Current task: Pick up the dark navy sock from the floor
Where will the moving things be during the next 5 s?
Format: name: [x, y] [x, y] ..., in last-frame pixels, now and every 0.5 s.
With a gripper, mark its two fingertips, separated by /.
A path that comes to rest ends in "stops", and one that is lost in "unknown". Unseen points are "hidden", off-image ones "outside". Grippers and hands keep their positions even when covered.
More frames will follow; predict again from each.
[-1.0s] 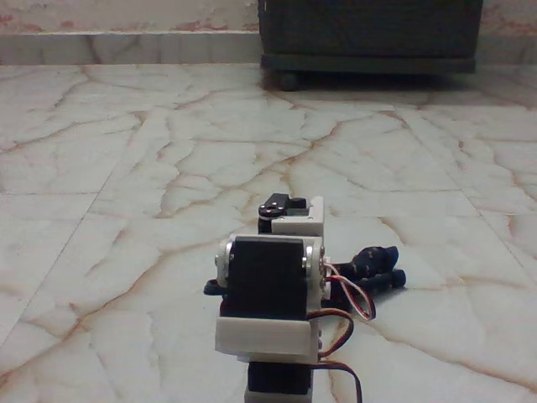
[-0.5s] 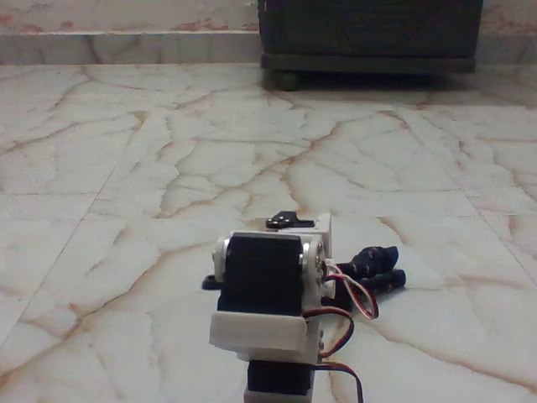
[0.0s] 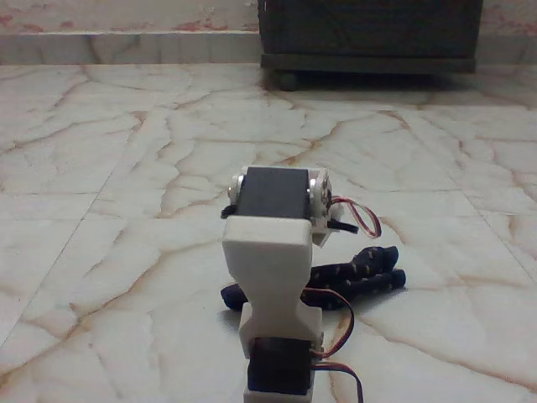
dark navy patterned sock: [319, 284] [319, 284] [319, 284] [319, 284] [317, 286] [310, 269] [301, 245] [299, 231] [297, 231] [300, 250] [283, 244]
gripper: [319, 250]/[319, 250] [324, 272]/[323, 262] [314, 307]/[314, 300] [321, 339]/[321, 333] [324, 334]/[324, 334] [318, 301]/[318, 300] [307, 275]/[307, 274] [313, 254]/[313, 254] [320, 225]/[319, 225] [318, 237]/[317, 237] [301, 233]/[301, 232]

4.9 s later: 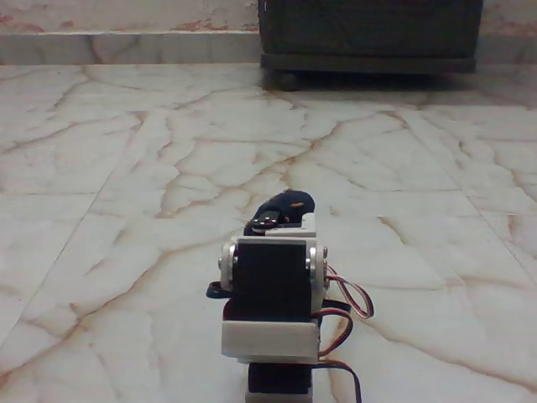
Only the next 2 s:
dark navy patterned sock: [284, 245] [283, 241] [280, 236] stops
gripper: [301, 233]/[301, 232] [301, 226]/[301, 226] [300, 221]/[299, 221] stops

